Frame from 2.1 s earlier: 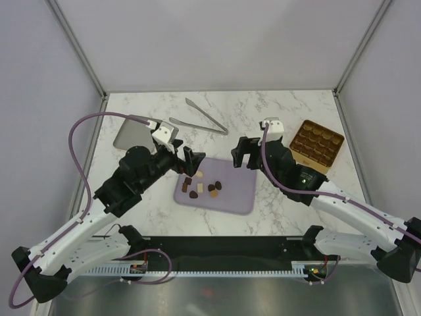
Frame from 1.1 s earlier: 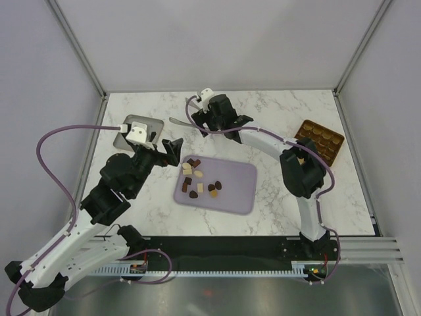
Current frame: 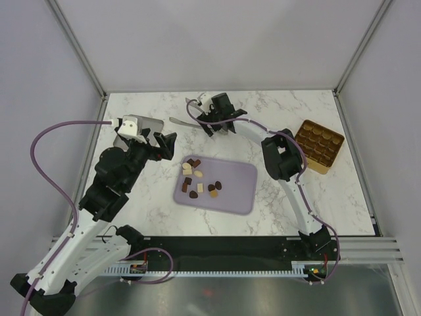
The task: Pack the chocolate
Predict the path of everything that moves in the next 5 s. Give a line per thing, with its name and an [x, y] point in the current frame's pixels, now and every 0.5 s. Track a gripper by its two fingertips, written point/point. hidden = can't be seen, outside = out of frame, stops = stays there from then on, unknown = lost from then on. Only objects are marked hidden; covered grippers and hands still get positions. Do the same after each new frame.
metal tongs: [201, 120] [222, 128] [230, 131] [232, 131] [234, 130] [241, 128] [240, 154] [235, 178] [232, 190] [231, 194] [233, 197]
robot's right gripper: [207, 131]/[217, 120] [228, 136]/[237, 131] [231, 141]/[248, 133] [229, 135]/[244, 127] [233, 136]/[245, 130] [239, 127]/[251, 124] [232, 164]/[242, 159] [233, 187]/[241, 181] [229, 195]/[237, 189] [228, 200]/[237, 193] [231, 202]/[238, 196]

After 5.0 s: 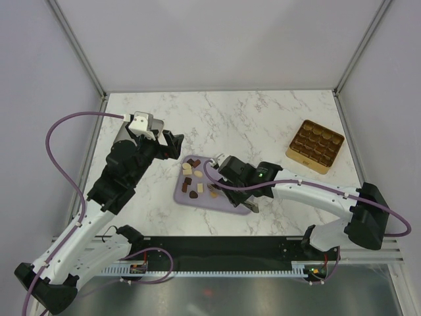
metal tongs: [233, 197] [232, 187] [260, 153] [299, 130] [307, 129] [307, 131] [277, 137] [244, 166] [237, 186] [235, 198] [237, 191]
dark heart-shaped chocolate: [211, 188] [211, 175] [211, 156] hidden hidden hidden hidden [307, 127] stops
robot's right gripper: [231, 202]/[238, 196] [228, 190]/[233, 186] [261, 146]/[267, 145] [305, 132]/[311, 132] [307, 131]/[313, 132] [305, 132]/[314, 133] [289, 130]/[299, 130] [238, 176]/[247, 171] [234, 198]/[244, 191] [230, 200]/[240, 194] [231, 202]/[239, 196]

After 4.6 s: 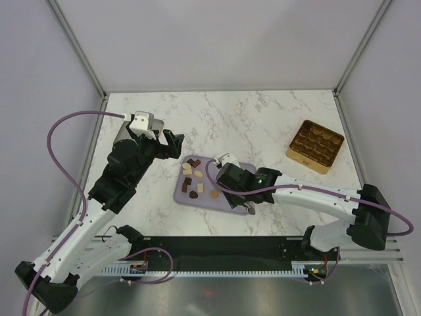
metal tongs: [235, 198] [237, 189] [240, 180] [264, 162] [289, 148] [311, 136] [279, 147] [250, 160] [242, 180] [234, 200] [232, 208]
dark oval chocolate: [218, 186] hidden hidden hidden hidden hidden hidden [315, 130] stops
robot's right gripper: [230, 200]/[240, 194] [231, 201]/[238, 197] [237, 187]/[242, 183] [287, 140]/[293, 140] [311, 136]/[318, 137] [310, 136]/[319, 138] [300, 132]/[311, 134] [244, 165]/[254, 161] [227, 207]/[237, 199] [228, 211]/[237, 203] [227, 214]/[236, 206]

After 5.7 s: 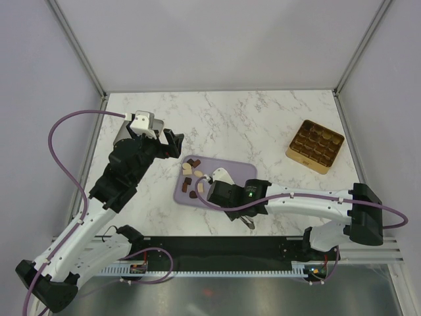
metal tongs: [233, 210] [250, 174] [306, 140] [324, 140] [322, 144] [320, 143] [305, 141] [251, 154] [224, 188] [216, 201] [217, 204]
robot's right gripper: [230, 212]/[237, 207] [243, 181]/[250, 178] [307, 131]/[315, 132] [321, 140]/[329, 143] [320, 143]/[328, 146] [318, 144]/[328, 146] [305, 135]/[316, 138] [244, 161]/[254, 158] [218, 196]/[228, 191] [212, 206]/[222, 201] [215, 206]/[222, 202]

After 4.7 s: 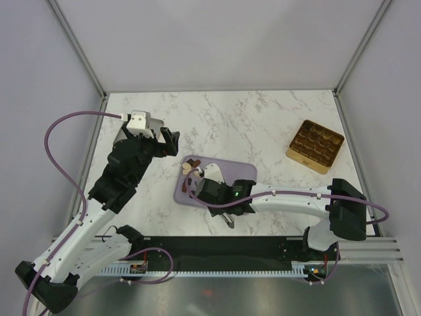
metal tongs: [215, 205] [227, 193] [276, 151] [320, 142] [330, 146] [331, 146] [330, 139] [302, 139] [253, 156] [227, 170] [220, 173]
robot's right gripper: [212, 207]/[221, 203] [221, 201]/[227, 198] [278, 145]/[284, 146] [316, 143]/[322, 145] [331, 145]/[337, 147] [330, 145]/[337, 148] [330, 139]/[339, 143] [298, 131]/[308, 133] [245, 164]/[255, 162] [221, 175]/[231, 169] [216, 177]/[226, 170]

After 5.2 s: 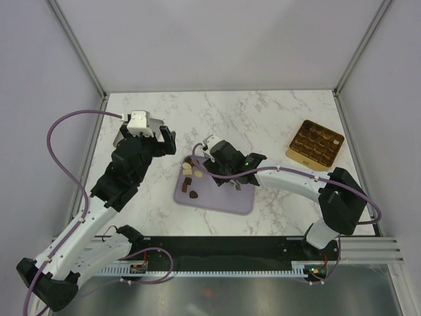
metal tongs: [217, 174] [217, 176] [224, 174] [239, 168] [287, 149] [303, 144] [304, 144] [303, 143] [296, 142] [253, 163] [220, 178]
brown rectangular chocolate: [197, 163] [197, 163] hidden hidden hidden hidden hidden hidden hidden hidden [303, 135]
robot's right gripper: [214, 178]/[224, 170] [213, 181]/[221, 173] [215, 179]/[220, 175] [233, 172]/[238, 169] [288, 144]/[294, 144] [301, 141]/[307, 142] [302, 142]/[309, 143] [299, 142]/[309, 143] [290, 139]/[300, 140] [236, 171]/[245, 166] [216, 183]/[224, 174]

